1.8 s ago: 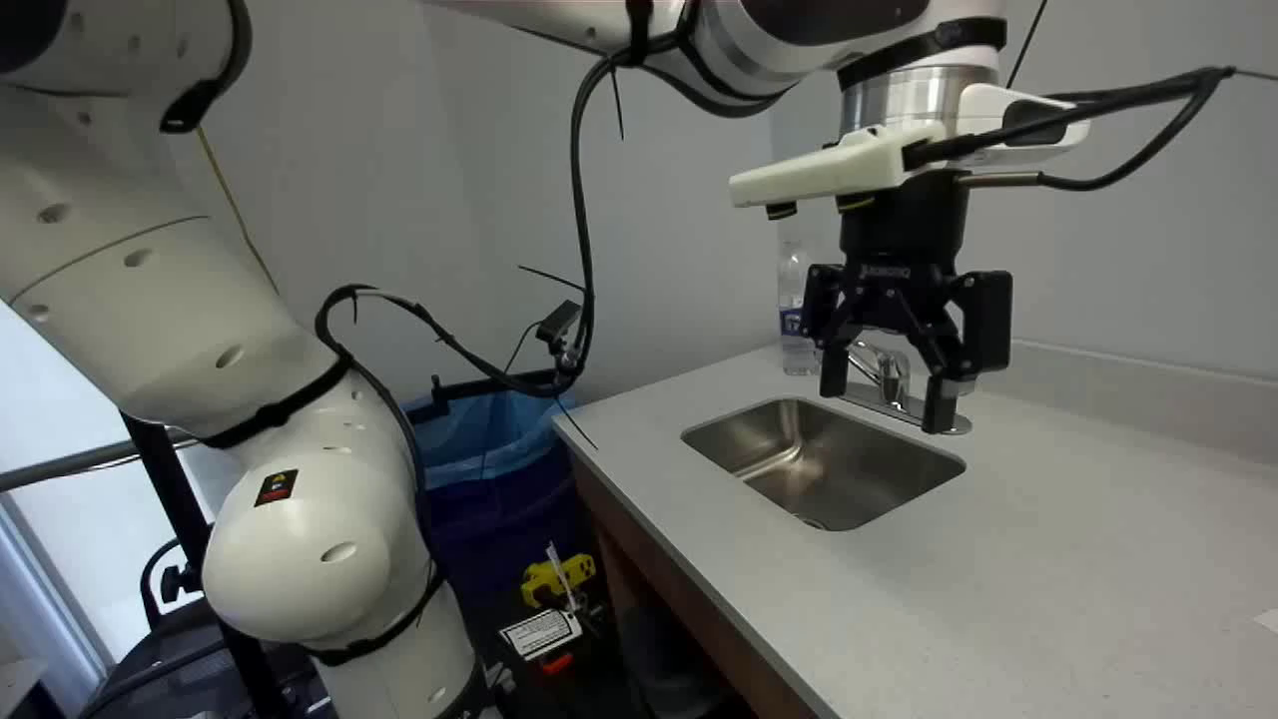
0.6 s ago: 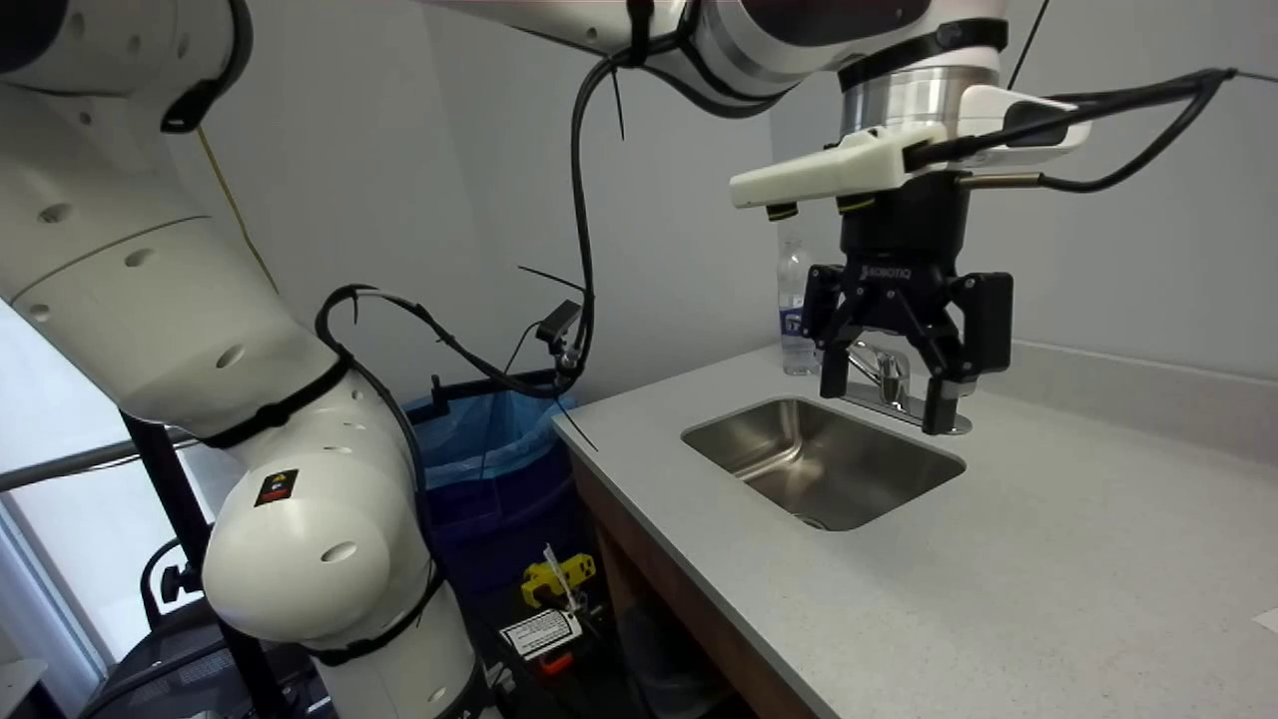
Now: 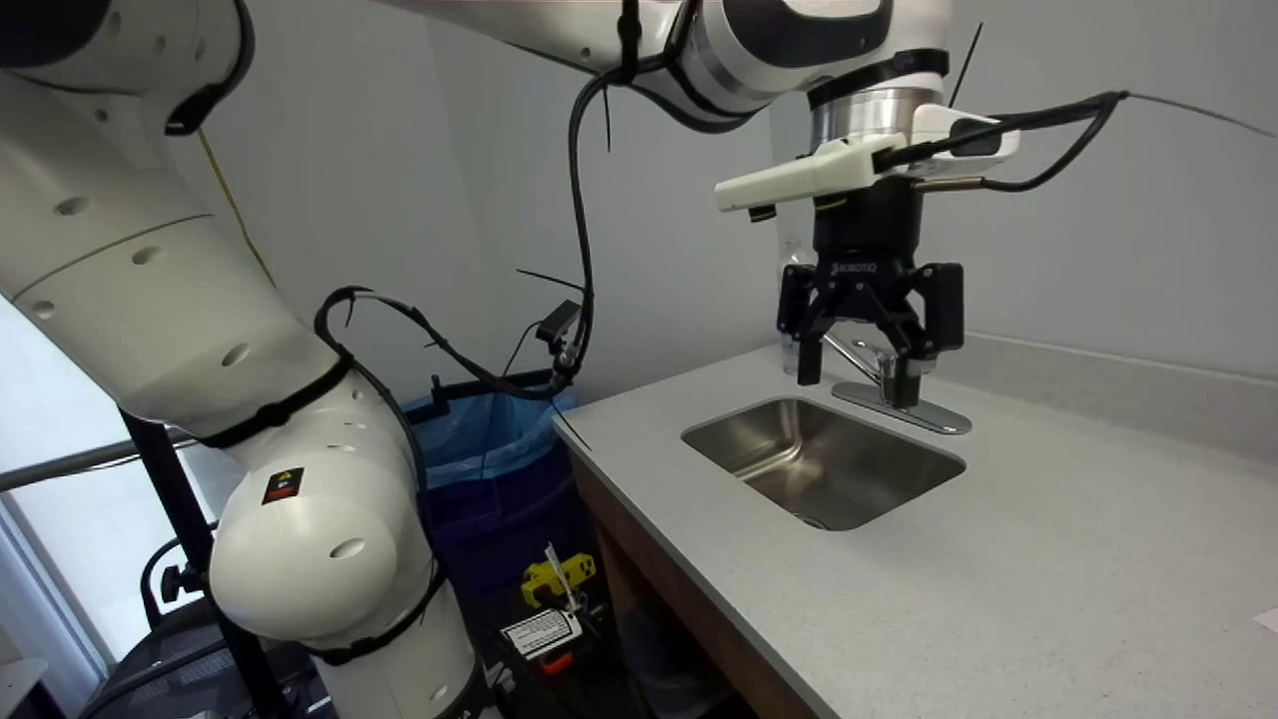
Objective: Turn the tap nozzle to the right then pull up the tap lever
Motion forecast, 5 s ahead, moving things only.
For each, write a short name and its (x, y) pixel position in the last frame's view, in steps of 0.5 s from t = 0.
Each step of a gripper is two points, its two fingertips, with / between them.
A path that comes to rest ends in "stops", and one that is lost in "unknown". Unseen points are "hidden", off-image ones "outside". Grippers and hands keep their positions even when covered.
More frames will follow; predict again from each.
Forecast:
gripper: (904, 408)/(815, 388) (836, 387)/(760, 379) (800, 371)/(731, 370) (785, 358)/(720, 359) (784, 358)/(719, 359) (786, 357)/(722, 358) (780, 336)/(722, 338) (799, 312)/(747, 313) (810, 298)/(760, 299) (810, 299)/(760, 299) (823, 295)/(774, 294)

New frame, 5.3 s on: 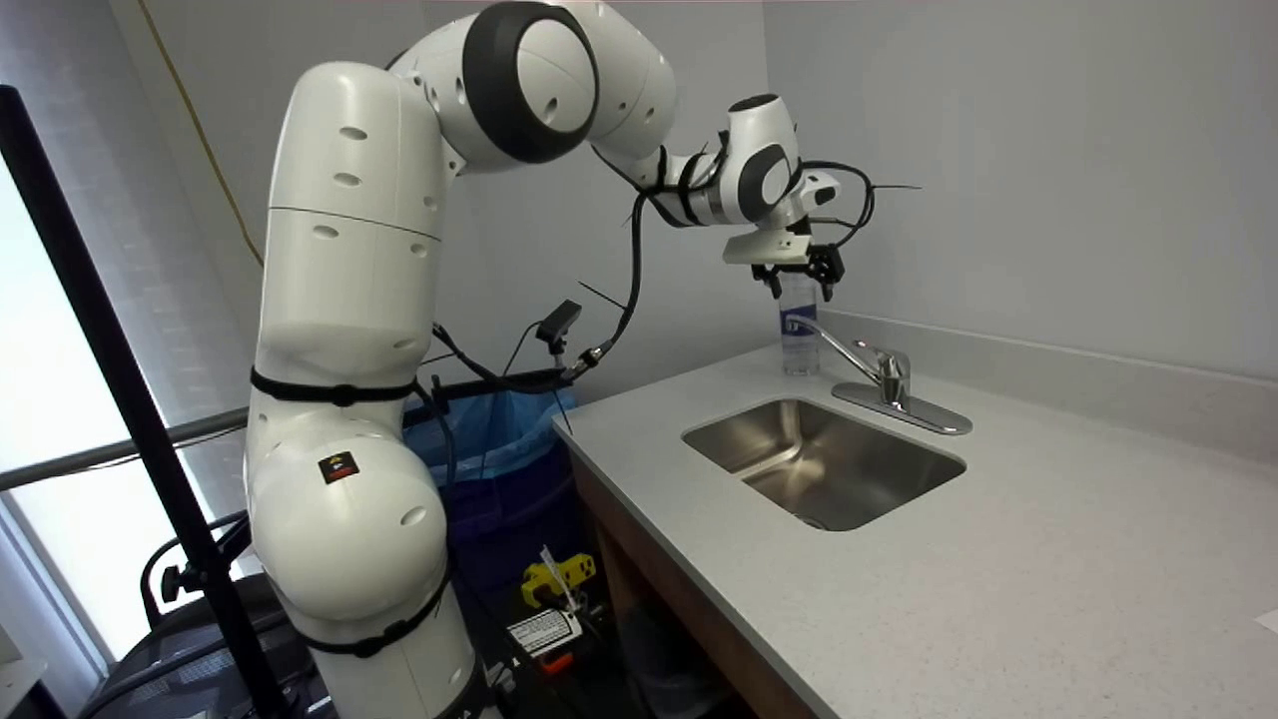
gripper: (827, 298)/(780, 296) (820, 299)/(793, 297) (811, 304)/(810, 304) (814, 313)/(814, 313) (814, 327)/(814, 327) (807, 333)/(806, 333) (807, 338)/(807, 338) (805, 346)/(804, 346) (807, 356)/(806, 356) (816, 364)/(816, 364) (818, 366)/(818, 366)

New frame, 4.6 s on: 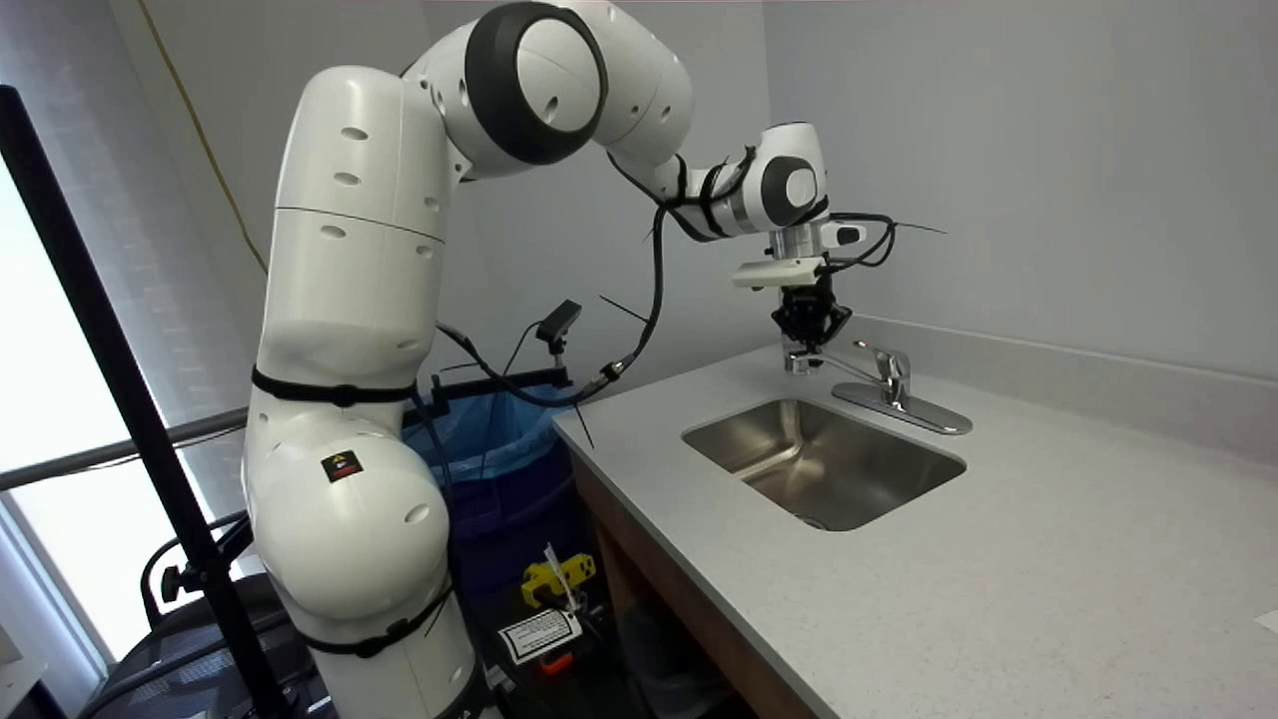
gripper: (817, 365)/(817, 365) (820, 367)/(820, 367) (832, 370)/(832, 370) (828, 363)/(828, 363) (829, 346)/(829, 346) (838, 343)/(838, 343) (841, 352)/(840, 352) (846, 351)/(845, 351) stops

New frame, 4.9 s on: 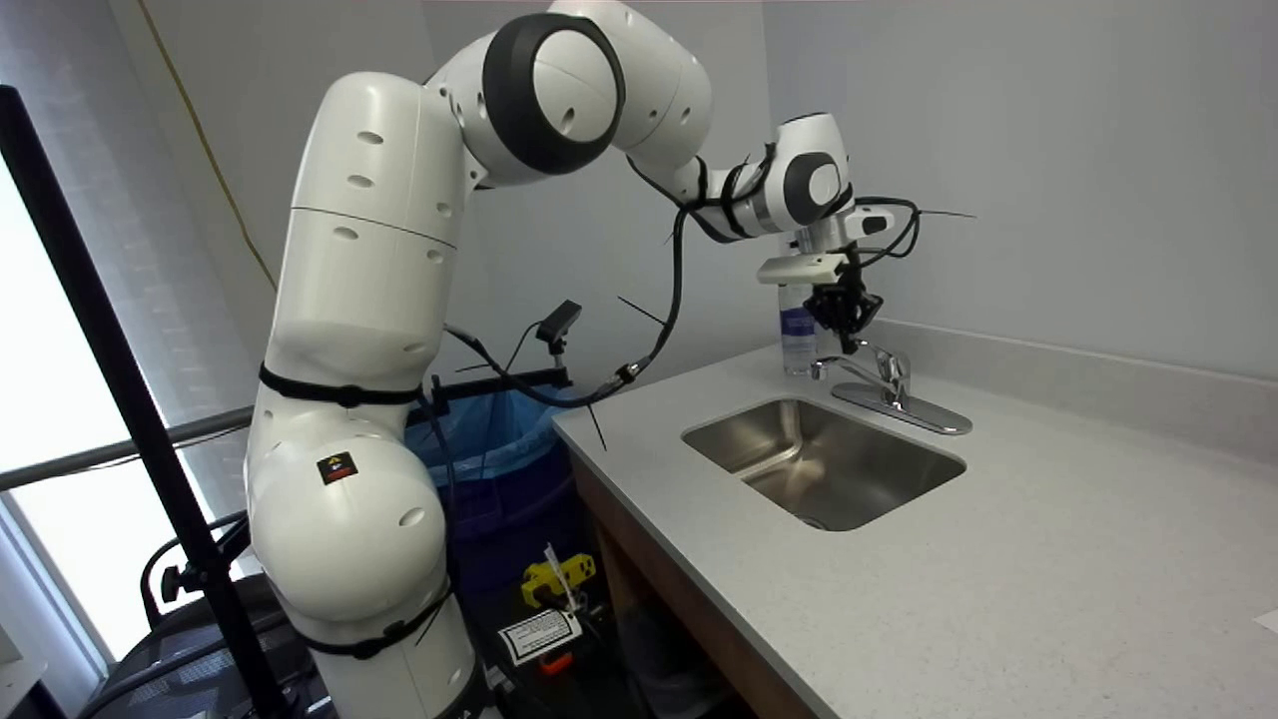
gripper: (852, 352)/(851, 352) (857, 349)/(857, 349) (873, 328)/(873, 328) (866, 327)/(865, 327) (853, 346)/(853, 346) (856, 349)/(855, 349) (874, 337)/(874, 337) (888, 323)/(887, 323) (887, 324)/(886, 323) (885, 323)/(885, 323) (868, 314)/(867, 314)

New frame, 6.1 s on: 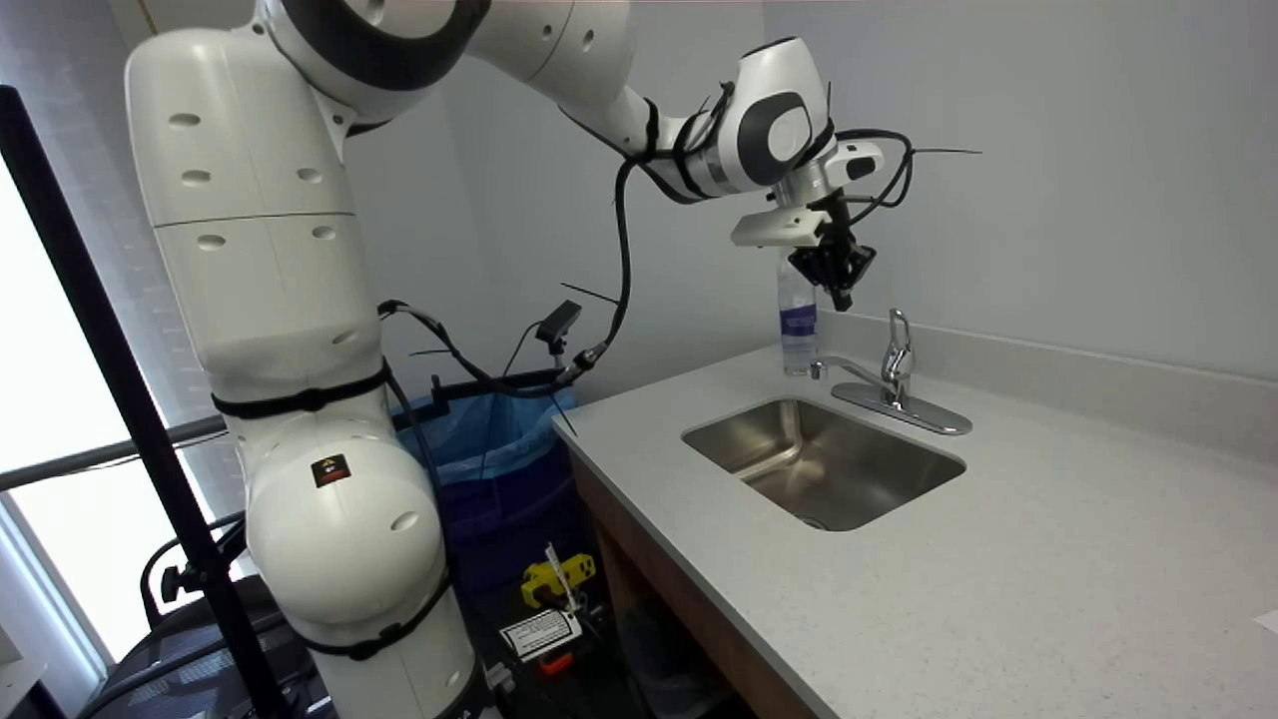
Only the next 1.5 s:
gripper: (846, 307)/(845, 307) (858, 302)/(830, 299) (864, 298)/(809, 292) (865, 298)/(809, 292)

